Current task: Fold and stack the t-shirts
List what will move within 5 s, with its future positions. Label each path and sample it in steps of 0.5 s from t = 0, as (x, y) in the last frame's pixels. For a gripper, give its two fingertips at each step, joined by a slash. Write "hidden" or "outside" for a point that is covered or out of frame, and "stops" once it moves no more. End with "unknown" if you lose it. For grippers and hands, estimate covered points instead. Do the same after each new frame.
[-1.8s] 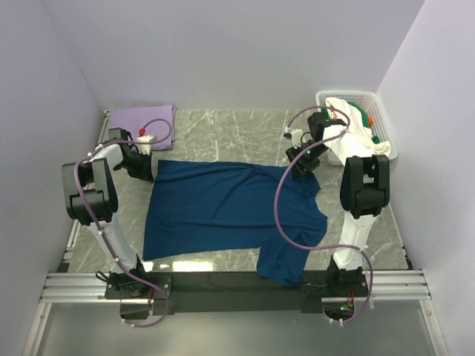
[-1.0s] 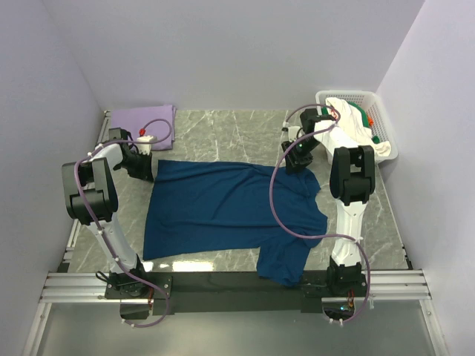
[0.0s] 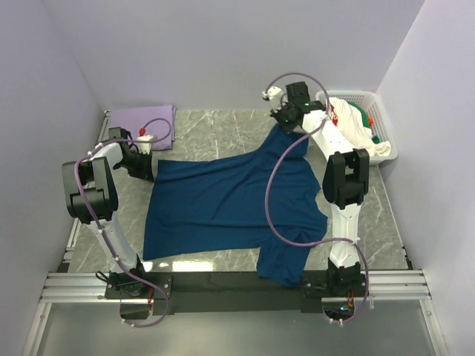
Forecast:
robot's left gripper: (153, 180)/(153, 180) (150, 175)/(152, 175) (162, 161)/(164, 161) (161, 160)/(163, 160) (160, 153)/(164, 153) (161, 163)/(165, 164) (158, 187)/(162, 188) (154, 167)/(162, 169) (155, 159)/(164, 161) (151, 159)/(160, 160) (149, 161)/(157, 162)
robot's right gripper: (282, 129)/(282, 129) (274, 135)/(281, 126) (288, 138)/(292, 134) (291, 173)/(296, 171) (291, 172)/(295, 170) (296, 170)/(301, 168) (301, 189)/(305, 186) (299, 144)/(308, 141) (289, 136)/(302, 136) (281, 141)/(292, 137) (286, 141)/(286, 141)

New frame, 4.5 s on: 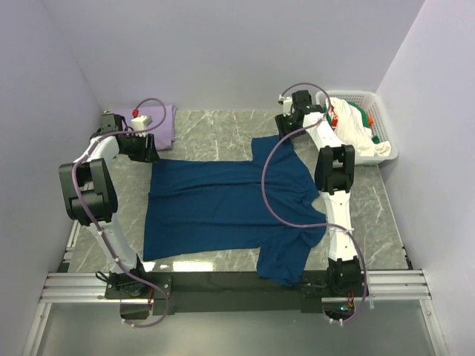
robot's left gripper: (151, 159)/(160, 160) (149, 161)/(157, 162) (155, 155)/(163, 157) (159, 159)/(161, 160) (159, 149)/(159, 149) (160, 149)/(160, 149) (157, 151)/(157, 151) (154, 165)/(154, 165) (155, 180)/(155, 180) (155, 188)/(155, 188) (154, 187)/(155, 188)
robot's right gripper: (281, 141)/(292, 137) (286, 141)/(286, 141) (288, 134)/(288, 134) (289, 129)/(289, 129) (292, 115)/(292, 115) (294, 109)/(294, 109) (295, 112)/(295, 112) (297, 130)/(297, 130) (298, 167)/(298, 167) (297, 183)/(297, 183) (300, 201)/(300, 201)

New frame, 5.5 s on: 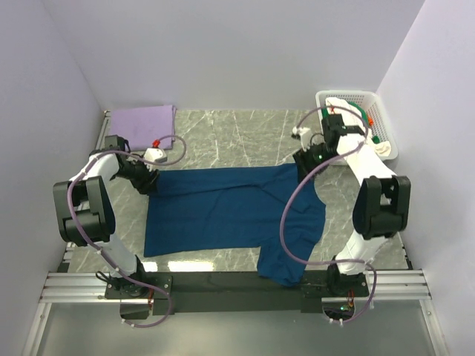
robot's left gripper: (152, 181)/(158, 191) (153, 174)/(160, 183) (154, 174)/(160, 183) (155, 174)/(161, 182) (166, 174)/(171, 184) (228, 180)/(229, 190) (253, 199)/(257, 206) (253, 211)/(259, 213) (256, 210)/(260, 210) (258, 210)/(258, 210) (260, 207)/(260, 207)
robot's right gripper: (298, 182)/(307, 175) (287, 181)/(295, 176) (283, 182)/(290, 178) (279, 182)/(279, 182) (258, 208)/(263, 202) (299, 206)/(306, 202) (294, 213)/(301, 214) (293, 217)/(301, 220) (294, 219)/(297, 220) (296, 218)/(296, 218) (299, 213)/(299, 213)

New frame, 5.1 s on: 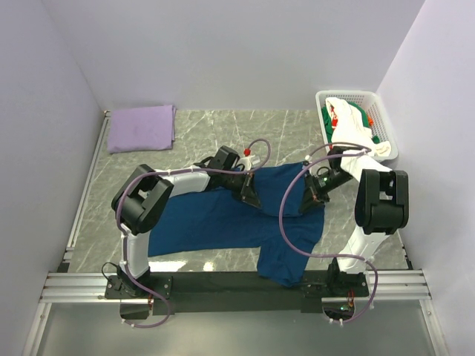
robot's left gripper: (260, 206)/(260, 206) (259, 209)/(259, 209) (258, 210)/(258, 210) (245, 210)/(249, 211) (189, 169)/(197, 171) (163, 167)/(174, 168) (151, 172)/(162, 172) (150, 174)/(158, 174) (151, 184)/(159, 183) (155, 198)/(162, 194) (155, 203)/(163, 196)
robot's right gripper: (299, 212)/(299, 212) (307, 211)/(307, 211) (301, 223)/(301, 223) (302, 198)/(308, 197) (306, 158)/(314, 158) (304, 165)/(311, 166) (306, 171)/(306, 171) (307, 170)/(307, 170) (304, 171)/(310, 172) (302, 173)/(312, 174) (301, 178)/(310, 180)

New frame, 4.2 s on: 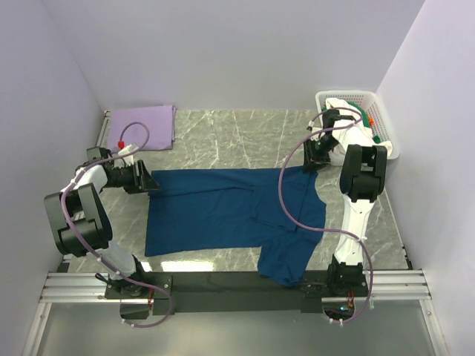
dark blue t-shirt: (238, 213) (238, 213) (238, 213) (238, 213) (238, 213) (238, 213) (238, 213) (237, 211) (234, 208) (226, 202) (226, 202)
robot's left gripper: (153, 189)/(160, 187) (155, 201)/(163, 196) (154, 203)/(163, 196) (154, 203)/(162, 195) (152, 203)/(160, 194) (151, 202)/(159, 194) (146, 169)/(153, 166) (162, 177)/(168, 175) (156, 170)/(162, 168) (154, 159)/(162, 157) (152, 159)/(162, 156)
robot's right gripper: (304, 172)/(310, 173) (302, 174)/(311, 176) (301, 180)/(310, 182) (307, 184)/(307, 184) (310, 183)/(310, 183) (310, 183)/(312, 183) (308, 164)/(311, 164) (299, 174)/(301, 174) (298, 165)/(300, 165) (296, 148)/(298, 147) (294, 154)/(296, 153)

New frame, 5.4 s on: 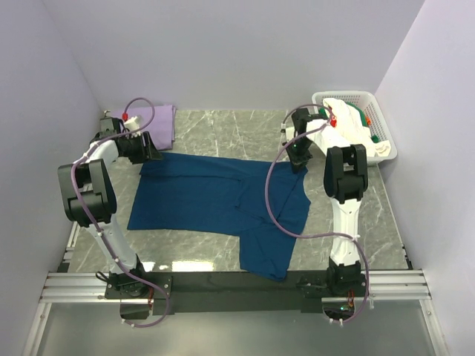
dark blue t-shirt: (226, 202) (231, 198) (235, 192) (235, 190) stops
robot's left gripper: (152, 160)/(162, 158) (153, 162)/(163, 160) (157, 164)/(164, 162) (154, 162)/(165, 163) (153, 198)/(161, 205) (151, 207)/(159, 218) (152, 210)/(158, 221) (149, 212)/(154, 225) (147, 219)/(152, 232) (146, 220)/(151, 232) (147, 213)/(151, 223)
robot's right gripper: (294, 173)/(294, 173) (297, 160)/(297, 159) (300, 151)/(301, 150) (297, 157)/(308, 150) (312, 215)/(317, 208) (305, 217)/(309, 209) (309, 212)/(309, 212) (309, 215)/(312, 211) (308, 217)/(313, 210) (308, 225)/(308, 224) (308, 224)/(308, 224)

